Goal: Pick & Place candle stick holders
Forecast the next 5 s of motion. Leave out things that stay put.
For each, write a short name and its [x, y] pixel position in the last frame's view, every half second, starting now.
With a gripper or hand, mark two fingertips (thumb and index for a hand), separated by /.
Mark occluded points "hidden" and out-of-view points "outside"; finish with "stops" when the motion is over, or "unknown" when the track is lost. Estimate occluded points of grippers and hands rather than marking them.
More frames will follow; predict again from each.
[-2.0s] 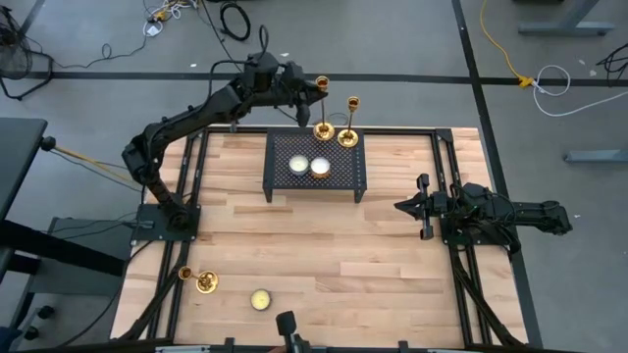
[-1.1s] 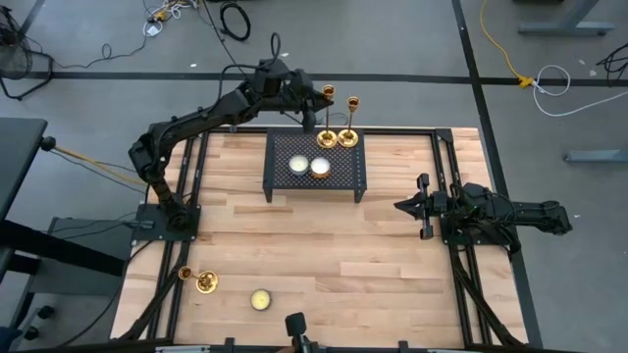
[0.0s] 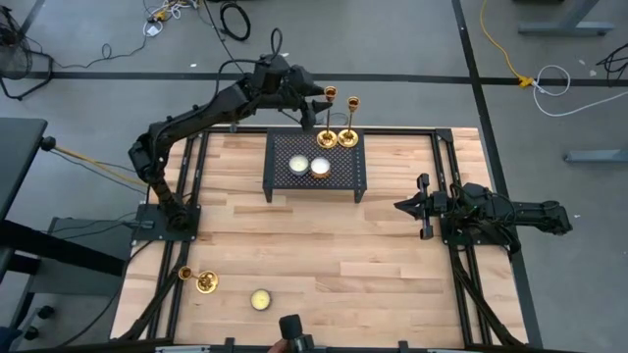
robot's left gripper: [328, 92]/[332, 105] [318, 106]/[321, 119] [317, 118]/[319, 132] [316, 159]/[315, 173] [316, 175]/[313, 190] [304, 188]/[303, 202] [284, 190]/[284, 204] [272, 200]/[272, 213] [267, 228]/[261, 243] [244, 252]/[235, 266] [219, 261]/[211, 275]

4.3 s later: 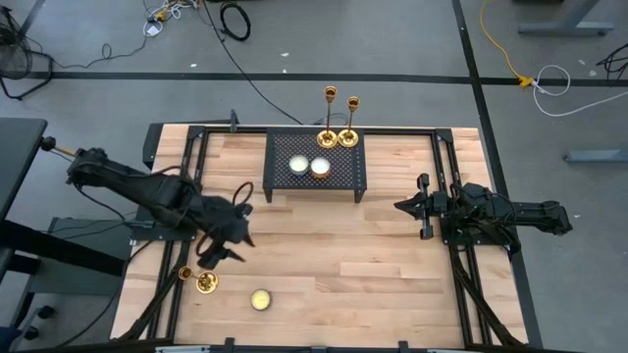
robot's left gripper: [253, 247]/[245, 261] [226, 261]/[217, 275] [220, 259]/[213, 273] [231, 259]/[222, 273] [232, 262]/[223, 276] [207, 273]/[196, 286] [202, 270]/[188, 283] [195, 267]/[179, 280] [193, 269]/[174, 285] [193, 270]/[178, 283] [190, 272]/[180, 281]

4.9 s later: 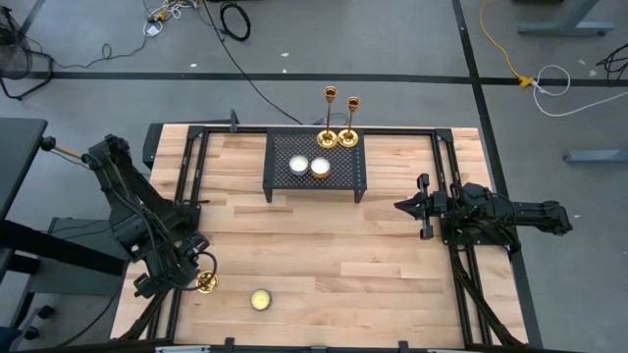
short gold candlestick holder: [199, 279] [208, 275] [217, 270] [226, 266] [250, 241] [267, 219] [279, 187] [284, 168] [285, 135] [289, 128] [293, 128]
robot's left gripper: [191, 272]/[180, 281] [189, 273]/[178, 282] [196, 271]/[185, 282] [212, 256]/[203, 267] [238, 232]/[231, 243] [254, 217]/[248, 230] [260, 180]/[257, 194] [269, 165]/[266, 180] [273, 131]/[274, 146] [280, 113]/[282, 126] [290, 110]/[292, 122]

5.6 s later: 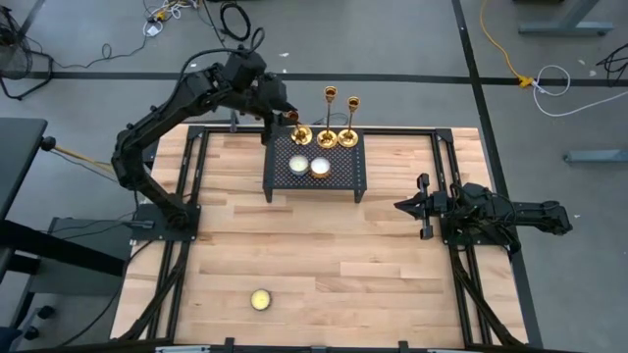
robot's left gripper: [296, 112]/[297, 123] [300, 112]/[301, 122] [302, 109]/[303, 118] [300, 107]/[301, 116] [299, 105]/[301, 113] [298, 105]/[300, 115] [297, 104]/[300, 116] [280, 109]/[284, 122] [281, 134]/[283, 148] [288, 167]/[286, 181] [286, 194]/[282, 208]

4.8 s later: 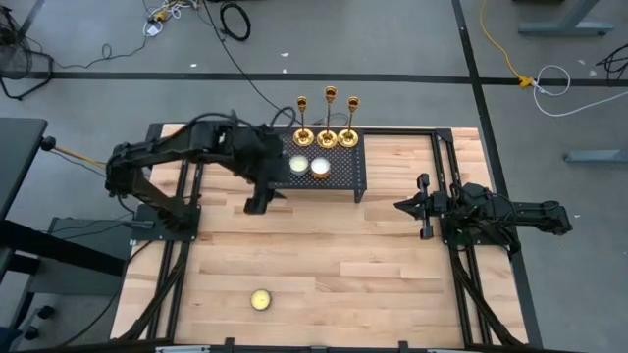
hand on the left: outside outside outside outside outside outside outside outside [75, 0]/[80, 3] [162, 20]/[176, 30] [193, 49]/[190, 56]
robot's left gripper: [289, 183]/[285, 198] [278, 205]/[272, 220] [273, 212]/[267, 227] [271, 219]/[265, 233] [271, 219]/[265, 233] [271, 219]/[265, 233] [268, 230]/[261, 244] [264, 241]/[256, 255] [259, 252]/[250, 265] [258, 256]/[249, 270] [254, 266]/[242, 282]

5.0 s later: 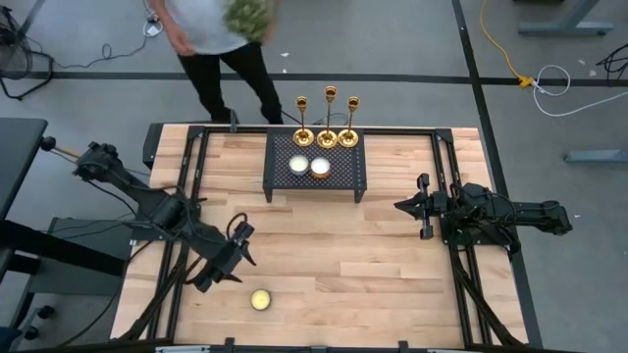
green potted plant: [248, 19] [124, 42] [20, 95] [7, 105] stops
hand on the left: [193, 49]/[190, 56] [129, 52]/[124, 63] [26, 101]/[18, 116] [21, 116]/[15, 130] [51, 98]/[39, 110] [86, 70]/[57, 81] outside outside outside outside outside
hand on the right: [258, 31]/[262, 43] [182, 28]/[178, 43] outside outside outside outside outside outside outside outside outside
robot's left gripper: [254, 266]/[242, 282] [255, 285]/[239, 303] [255, 300]/[238, 317] [259, 297]/[240, 318] [260, 301]/[242, 323] [267, 300]/[250, 323] [265, 295]/[249, 317] [267, 288]/[251, 309] [268, 293]/[250, 315] stops

